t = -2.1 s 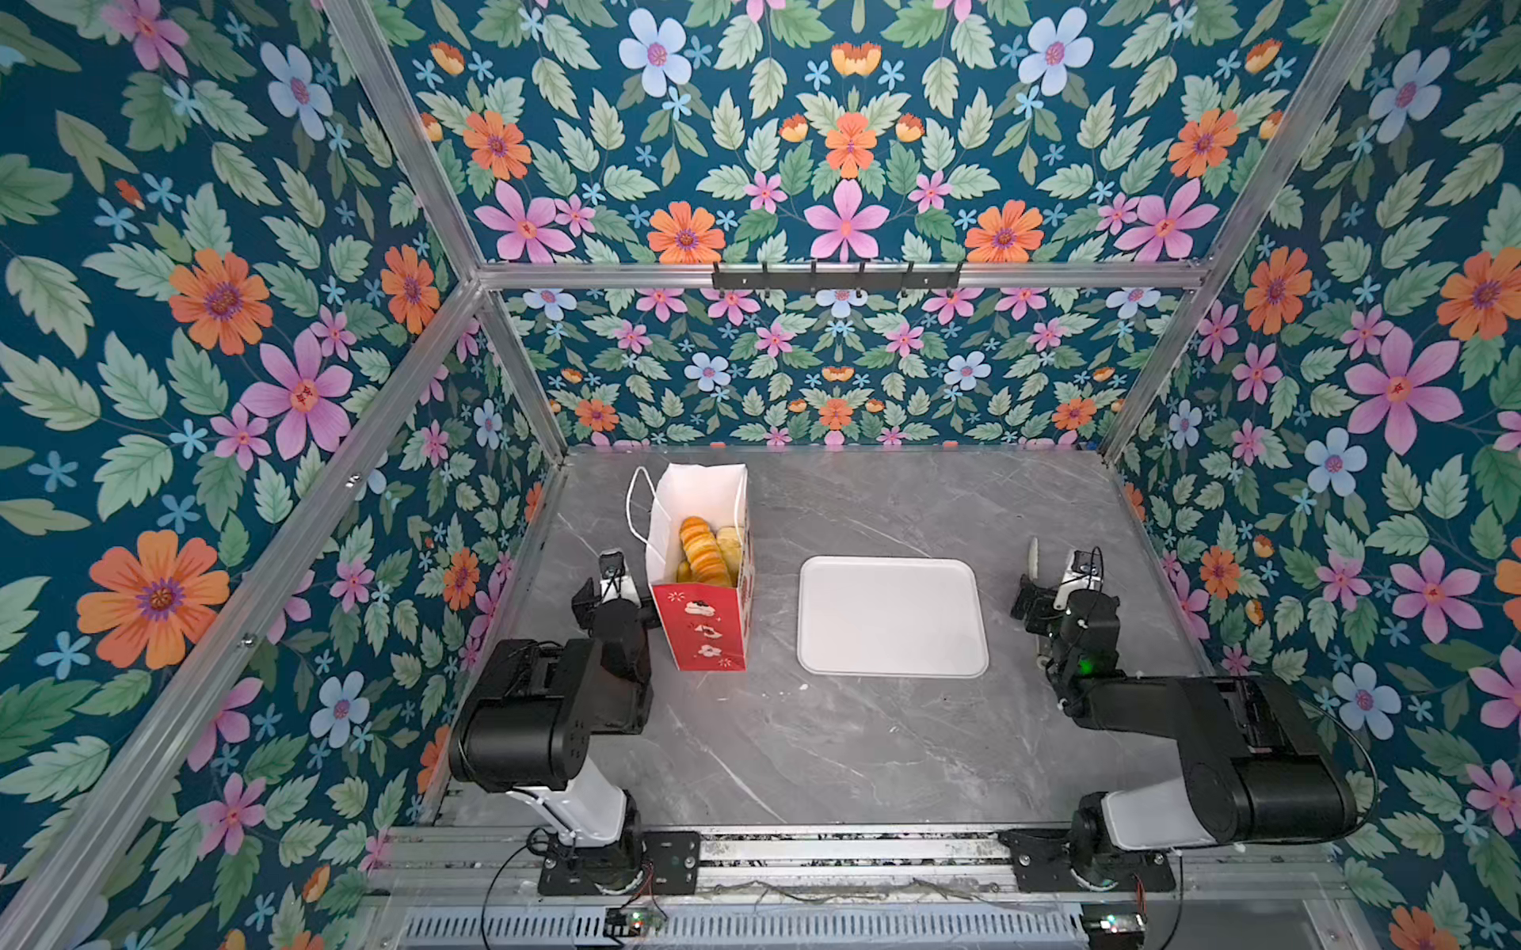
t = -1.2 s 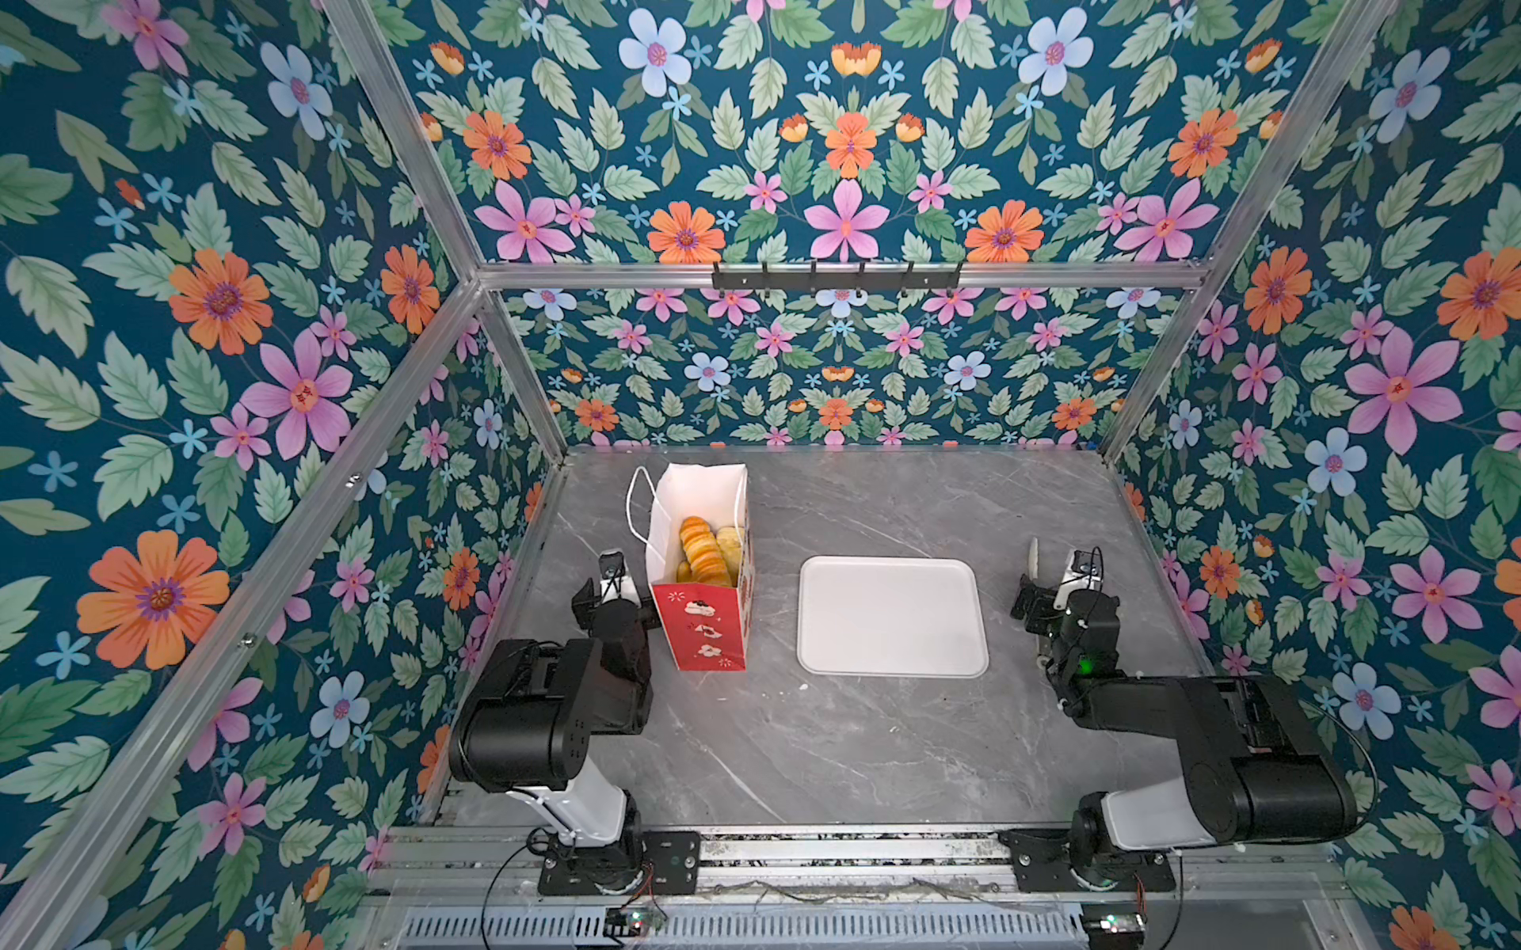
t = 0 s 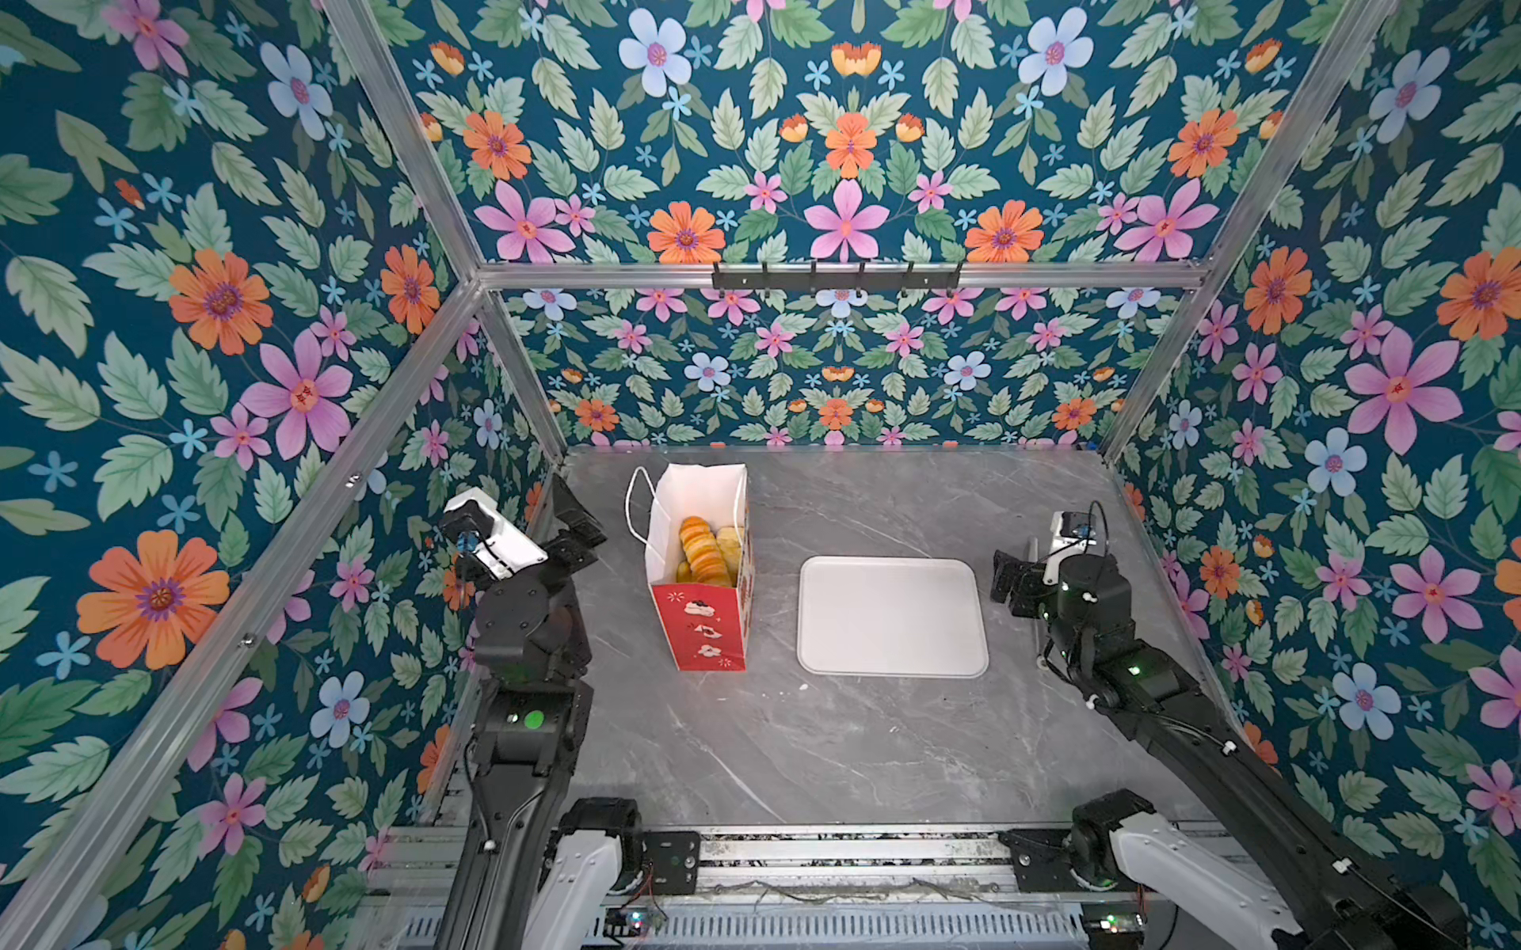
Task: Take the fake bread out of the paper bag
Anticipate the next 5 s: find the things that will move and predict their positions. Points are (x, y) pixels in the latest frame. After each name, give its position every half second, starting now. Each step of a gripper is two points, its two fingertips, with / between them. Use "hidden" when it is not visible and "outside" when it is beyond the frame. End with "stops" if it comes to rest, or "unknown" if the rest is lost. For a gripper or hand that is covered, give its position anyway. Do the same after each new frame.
red and white paper bag: (699, 565) (699, 565) (699, 565) (699, 565) (700, 565) (698, 555) (689, 530) (697, 518) (726, 528) (736, 539) (738, 543)
long ridged bread: (703, 553) (703, 553) (703, 553) (703, 553) (703, 553) (698, 544) (684, 520) (677, 506) hidden hidden hidden
robot's left gripper: (494, 511)/(560, 478) (598, 520)/(658, 517) (612, 528)/(664, 523) (628, 524)/(664, 519) (640, 525)/(663, 522) (664, 514)/(664, 514) (646, 450)/(646, 450) (709, 465)/(709, 465) (749, 489)/(749, 489) (758, 508)/(758, 508) (759, 510)/(759, 510)
robot's right gripper: (998, 555)/(1061, 562) (982, 592)/(1044, 597) (975, 604)/(1035, 608) (975, 612)/(1035, 616) (974, 617)/(1034, 620) (975, 621)/(1035, 625) (996, 615)/(1058, 624) (1020, 627)/(1083, 646) (1031, 644)/(1091, 673) (1017, 619)/(1072, 642) (1031, 626)/(1060, 638)

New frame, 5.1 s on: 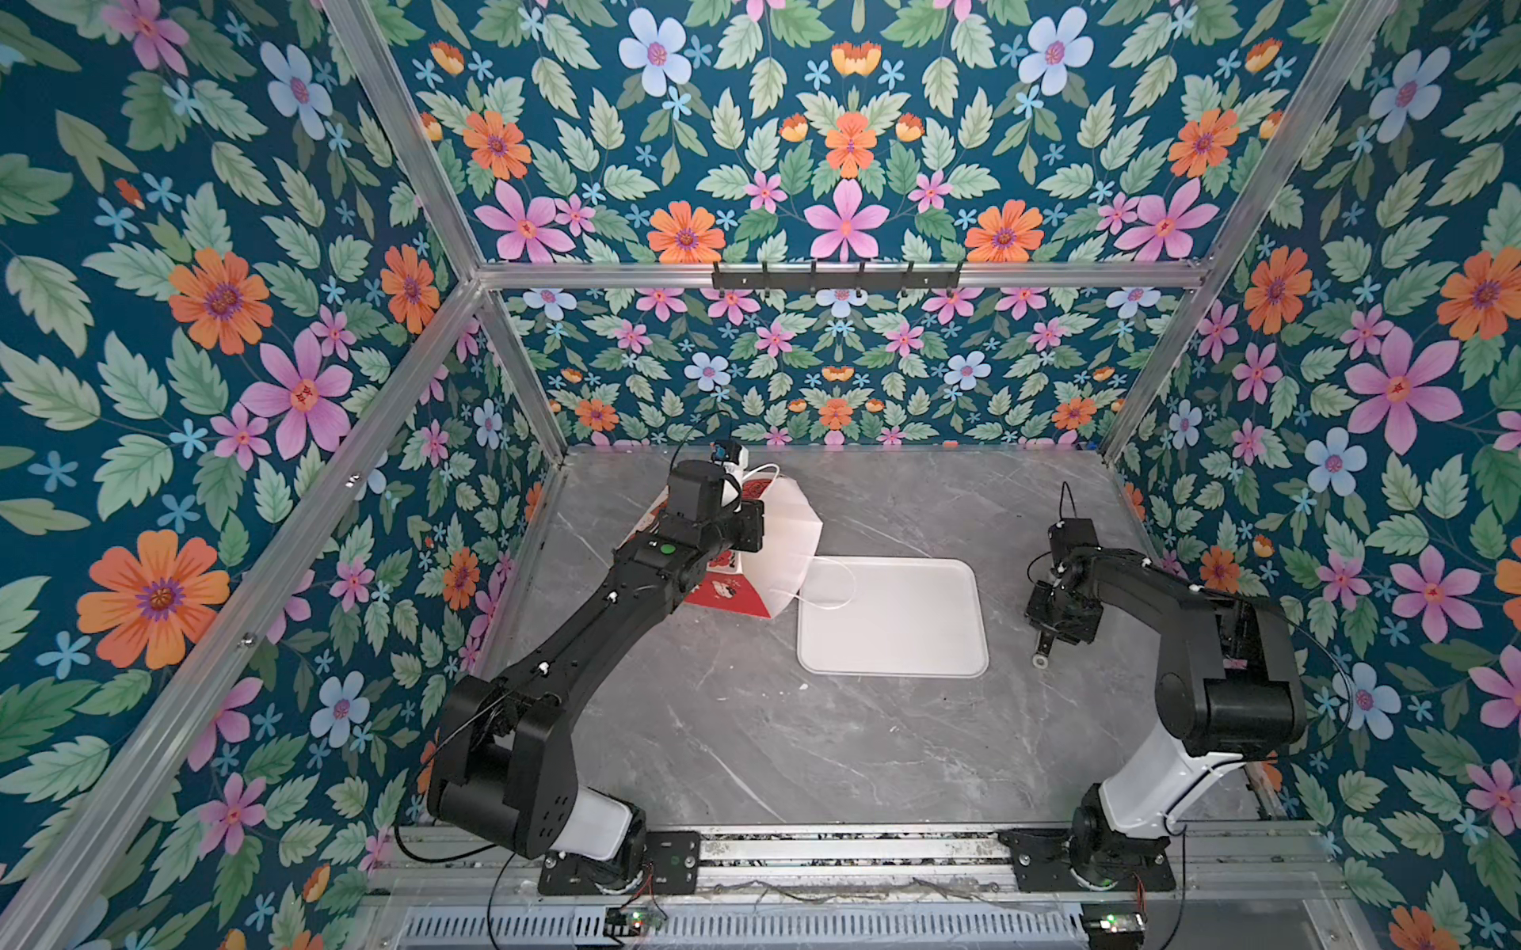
red and white paper bag: (739, 544) (740, 545) (753, 556) (758, 568) stops
white-tipped metal tongs: (1053, 598) (1014, 585) (917, 633) (873, 653) (863, 643) (865, 641) (860, 632) (858, 606) (837, 606) (823, 607) (846, 614)
robot's left gripper: (759, 509)/(759, 509) (759, 507)/(759, 507) (784, 530)/(784, 530) (797, 555)/(798, 555) stops
robot's right gripper: (1040, 629)/(1057, 637) (1004, 609)/(1013, 611) (912, 674)/(920, 669) (881, 686)/(888, 681) (876, 673)/(885, 667) (872, 670)/(885, 662) (853, 650)/(869, 642) (838, 616)/(858, 612) (822, 613)/(840, 612) (813, 610)/(823, 610) (834, 622)/(845, 623)

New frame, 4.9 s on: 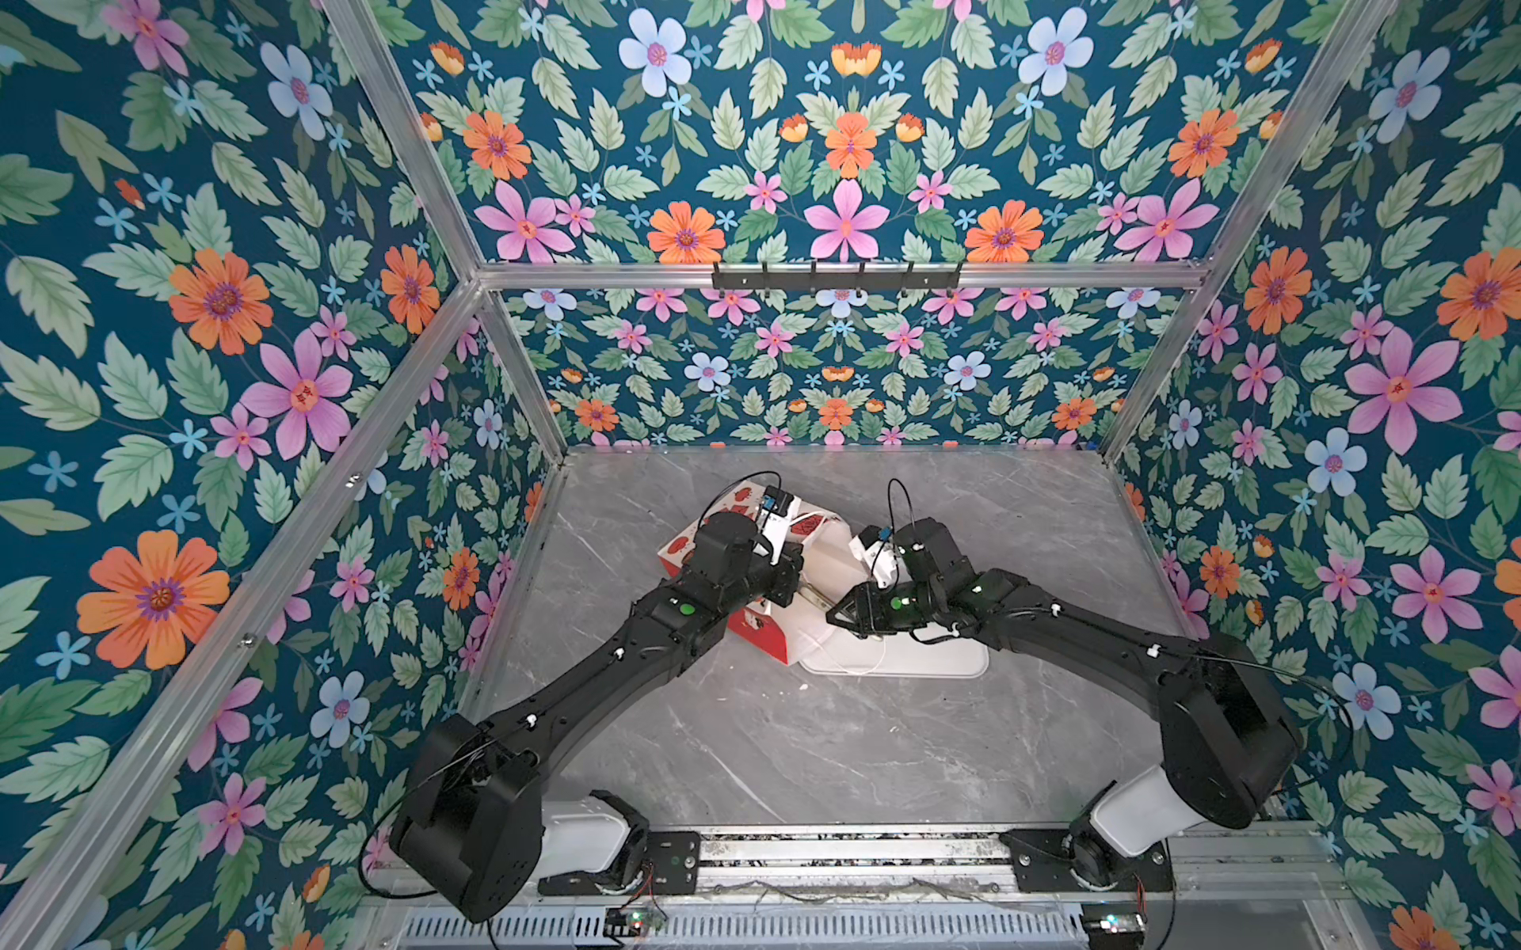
long ridged bread: hidden (832, 587) (877, 594) (949, 606) (951, 609) (945, 608) (941, 608) (941, 608) (942, 608) stops
white-tipped metal tongs: (837, 610) (876, 623) (939, 632) (1013, 638) (1006, 621) (986, 618) (965, 657) (965, 674) (966, 674) (970, 671) (979, 660)
robot's right gripper: (828, 617)/(838, 617) (862, 642)/(874, 643) (922, 644)/(936, 645) (990, 651)/(1011, 653) (994, 639)/(1015, 639) (969, 624)/(995, 622) (978, 615)/(1007, 615) (950, 680)/(1000, 676) (947, 704)/(998, 705) (962, 711)/(988, 712) (966, 689)/(989, 689)

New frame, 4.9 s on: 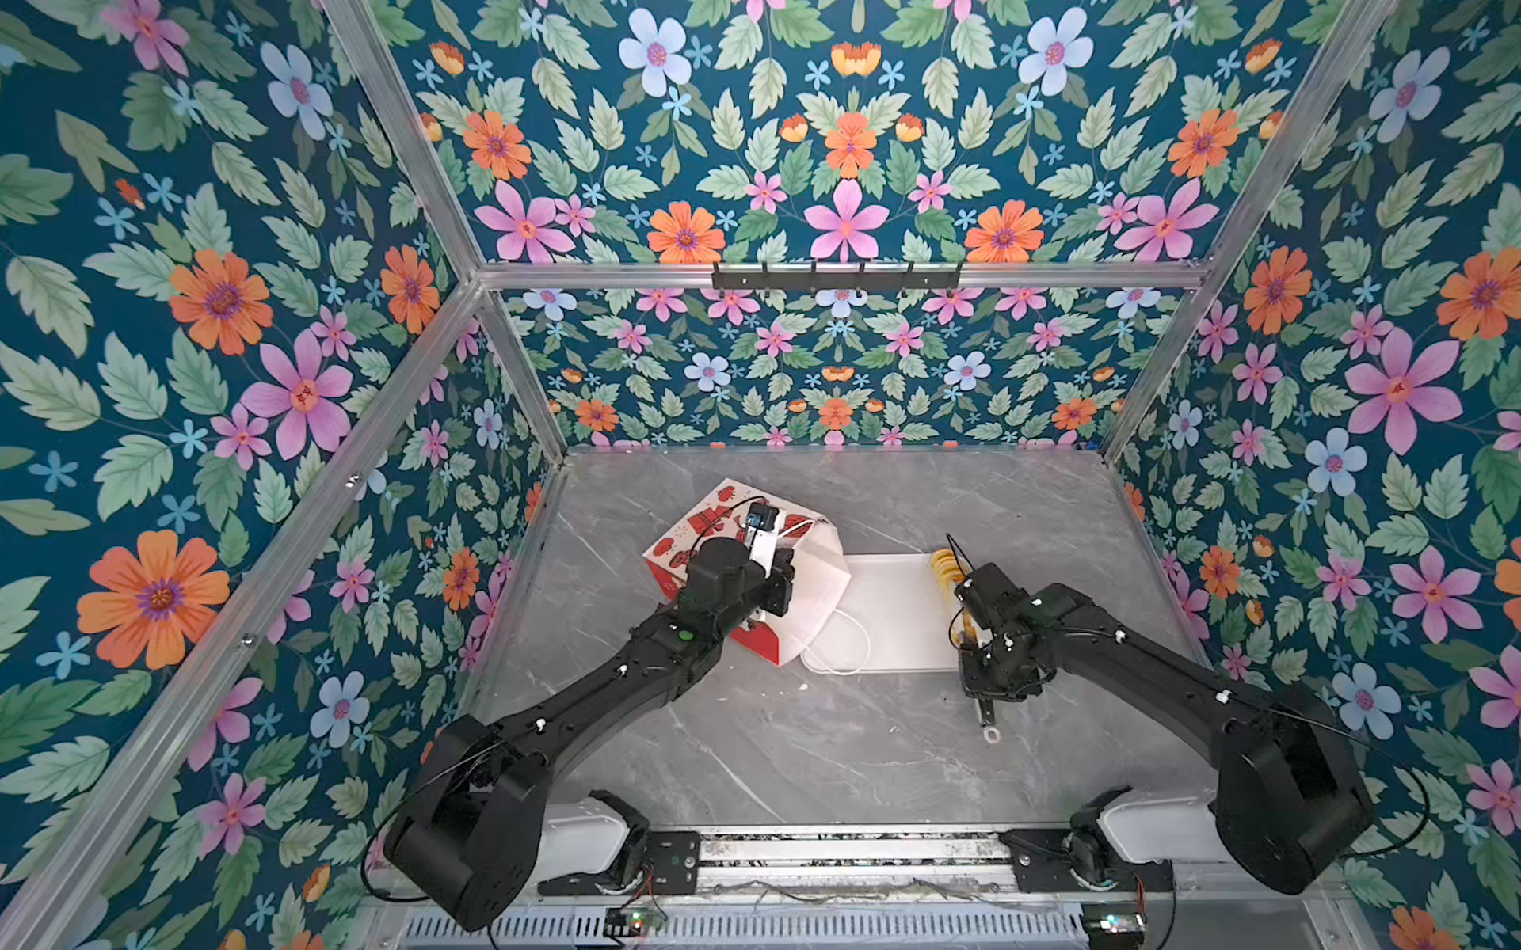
white-tipped metal tongs: (979, 663) (977, 653) (965, 629) (955, 624) (958, 638) (986, 633) (989, 620) (995, 613) (942, 605) (881, 618) (852, 619)
robot's right gripper: (968, 693)/(987, 694) (964, 694)/(988, 695) (962, 654)/(987, 655) (940, 647)/(951, 648) (947, 667)/(959, 668) (969, 666)/(981, 668) (957, 643)/(969, 644) (965, 637)/(978, 639) (952, 624)/(963, 626) (874, 639)/(884, 636) (835, 625)/(845, 623)

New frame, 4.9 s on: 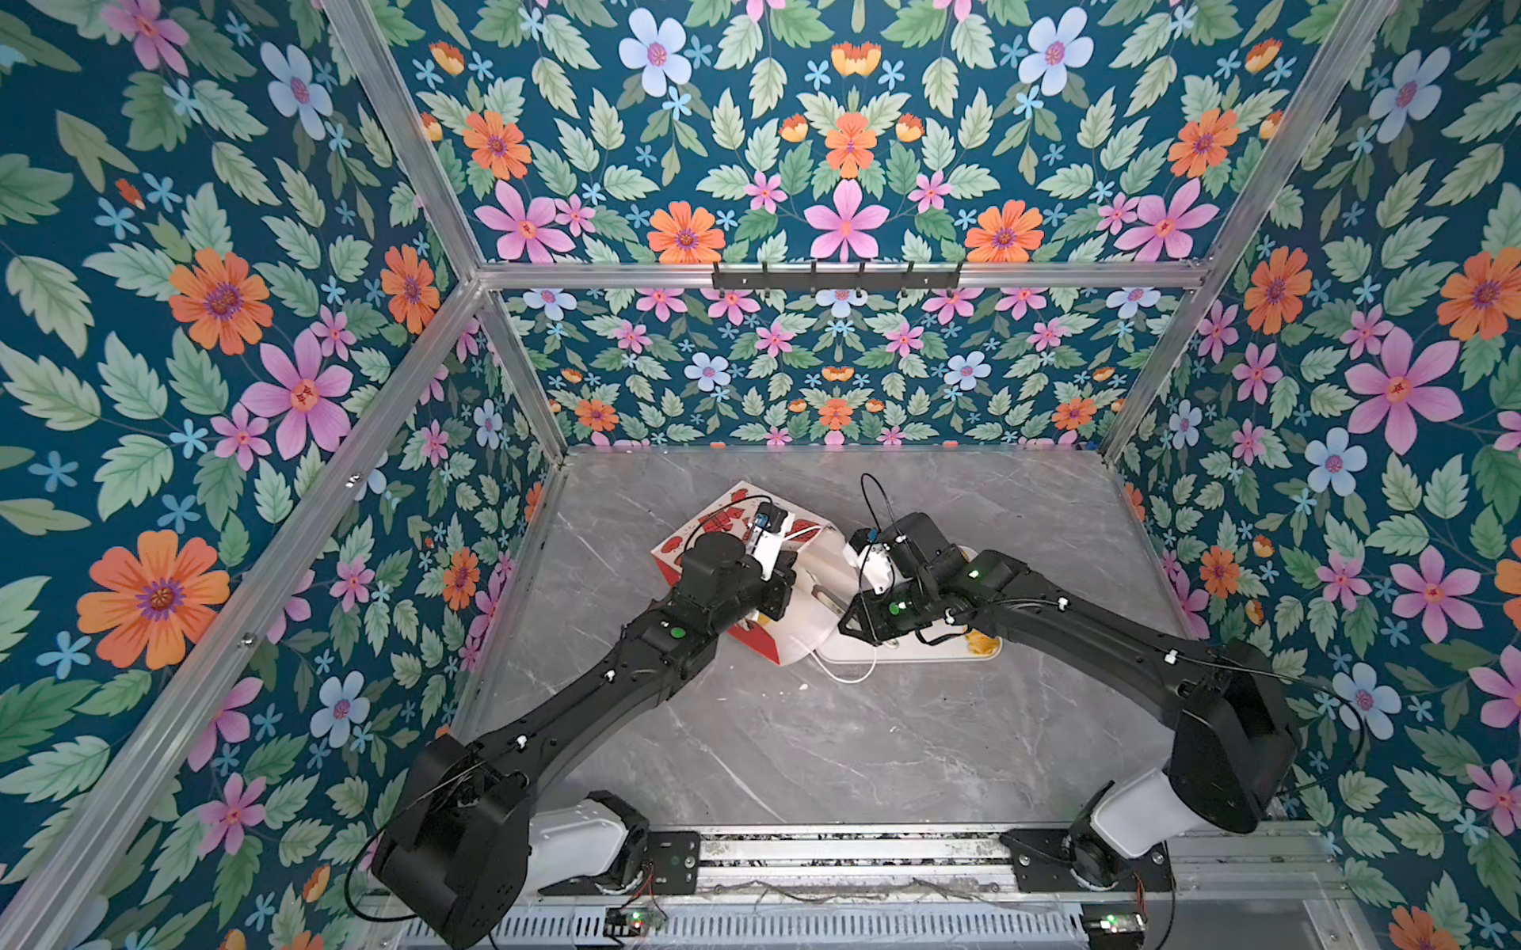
ring-shaped bread: (746, 606) (746, 606) hidden hidden hidden hidden (844, 594) (893, 589) (915, 578) stops
white-tipped metal tongs: (856, 617) (840, 628) (829, 644) (810, 636) (810, 636) (862, 641) (914, 646) (955, 643) (968, 629) (964, 616) (957, 609)
robot's right gripper: (841, 628)/(851, 625) (832, 643)/(849, 640) (829, 661)/(845, 659) (815, 661)/(831, 660) (815, 657)/(825, 657) (849, 670)/(859, 669) (912, 671)/(923, 671) (968, 679)/(980, 681) (961, 645)/(973, 649) (957, 639)/(973, 645) (967, 631)/(985, 636)

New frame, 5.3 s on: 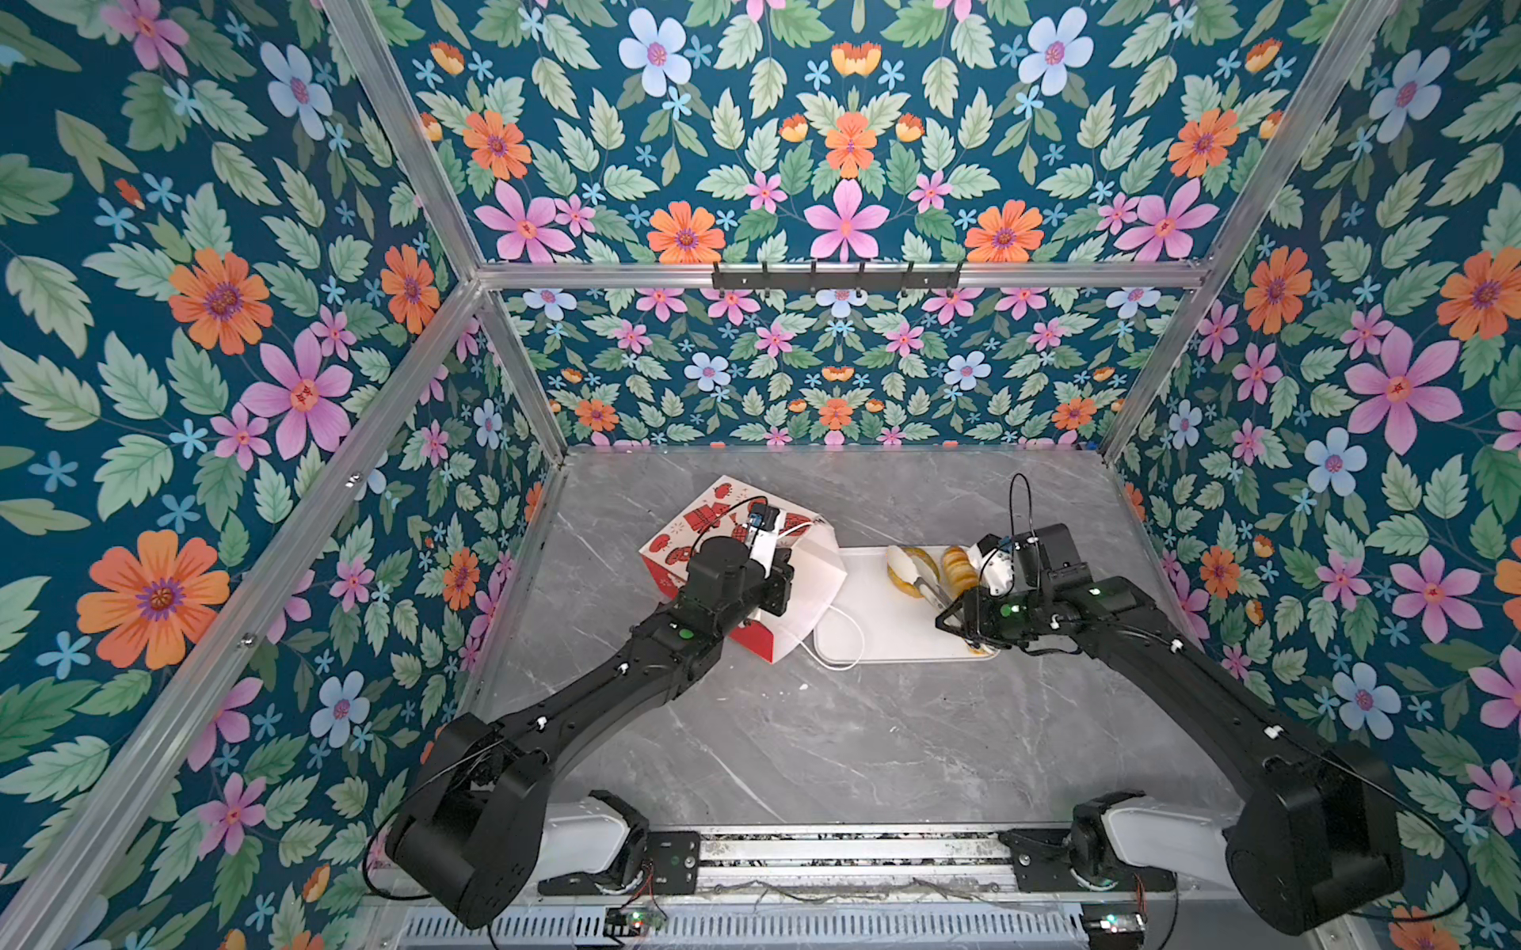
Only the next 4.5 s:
white-tipped metal tongs: (948, 601) (929, 607) (936, 610) (897, 617) (842, 628) (814, 651) (818, 670) stops
robot's right gripper: (936, 623)/(952, 627) (913, 623)/(927, 627) (924, 627)/(939, 630) (906, 627)/(921, 626) (845, 640)/(864, 638) (817, 624)/(837, 624) (804, 689)/(840, 673) (818, 701)/(860, 681) (814, 698)/(859, 680) (806, 696)/(848, 679)

